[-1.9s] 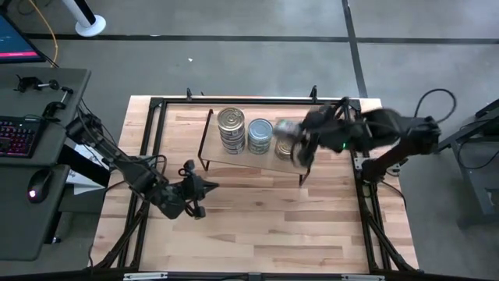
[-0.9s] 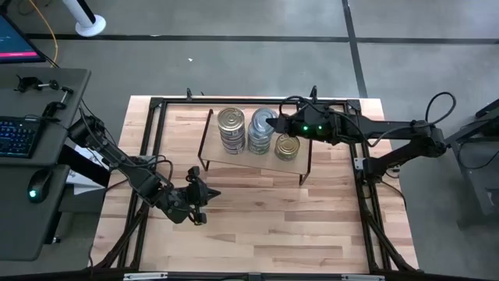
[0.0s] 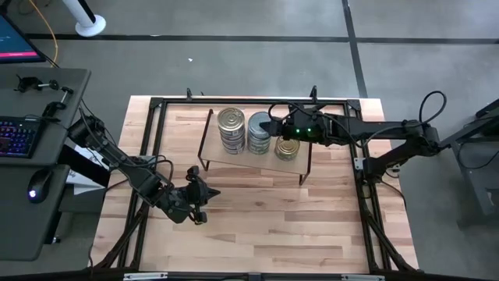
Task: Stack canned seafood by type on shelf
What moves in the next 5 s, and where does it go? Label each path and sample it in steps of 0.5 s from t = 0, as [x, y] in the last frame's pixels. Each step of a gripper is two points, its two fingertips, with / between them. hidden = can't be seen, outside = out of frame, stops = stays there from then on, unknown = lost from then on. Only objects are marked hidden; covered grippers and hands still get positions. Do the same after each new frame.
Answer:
gold can: [287, 147] [287, 147] [287, 147] [287, 147] [287, 147] [287, 147] [287, 146] [286, 144] [283, 135] stops
robot's left gripper: [220, 192]/[220, 192] [220, 192]/[220, 192] [220, 193]/[220, 193] [220, 193]/[220, 193] [199, 172]/[199, 172] [215, 178]/[215, 178] [214, 174]/[214, 174] [207, 167]/[207, 167] [208, 165]/[208, 165] [205, 161]/[205, 161] [200, 167]/[200, 167]
robot's right gripper: [260, 125]/[268, 127] [257, 128]/[267, 128] [258, 129]/[268, 128] [263, 125]/[273, 123] [295, 144]/[303, 137] [313, 182]/[315, 180] [304, 187]/[304, 187] [301, 178]/[301, 178] [299, 168]/[299, 168] [298, 159]/[298, 159] [297, 163]/[297, 163]

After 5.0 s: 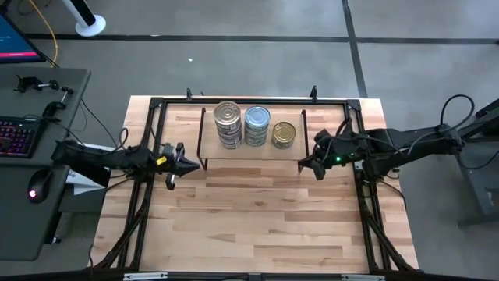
robot's right gripper: [297, 163]/[297, 163] [313, 176]/[313, 176] [314, 165]/[314, 165] [310, 167]/[310, 167] [307, 162]/[307, 162] [308, 163]/[308, 163] [314, 160]/[314, 160] stops

